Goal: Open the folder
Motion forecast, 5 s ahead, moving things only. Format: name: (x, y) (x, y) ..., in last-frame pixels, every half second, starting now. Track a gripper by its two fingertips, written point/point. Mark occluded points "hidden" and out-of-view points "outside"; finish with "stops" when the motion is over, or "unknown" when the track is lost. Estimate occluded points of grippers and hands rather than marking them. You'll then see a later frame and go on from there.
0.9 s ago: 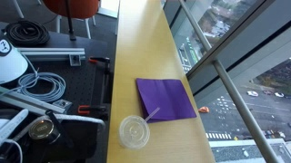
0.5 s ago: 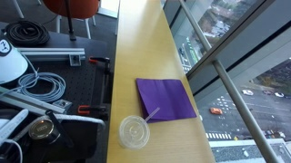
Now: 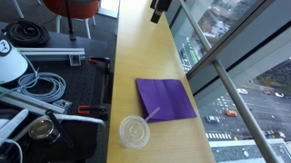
purple folder: (165, 100) (165, 100) (165, 100) (165, 100) (165, 100) (165, 100) (165, 100) (166, 97) (166, 97) (165, 98) (168, 106)
gripper: (154, 23)/(153, 10) (177, 63)/(174, 46) (188, 98)/(183, 75) (180, 122)/(176, 96) (163, 128)/(162, 104) (154, 127)/(154, 106) (154, 125)/(153, 105) (153, 115)/(152, 102) (152, 110)/(151, 107) (157, 106)/(157, 106) (161, 111)/(161, 111)

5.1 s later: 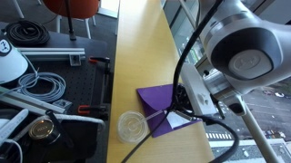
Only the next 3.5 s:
purple folder: (169, 109) (192, 122) (173, 101) (160, 98) (159, 95) (166, 93) (166, 94) (163, 96)
gripper: (168, 111)/(168, 111) (199, 90)/(198, 89) (167, 64)/(167, 64) (141, 55)/(141, 55) (138, 52)/(137, 52) (146, 53)/(145, 53) (147, 54)/(145, 52) (157, 37)/(149, 31)

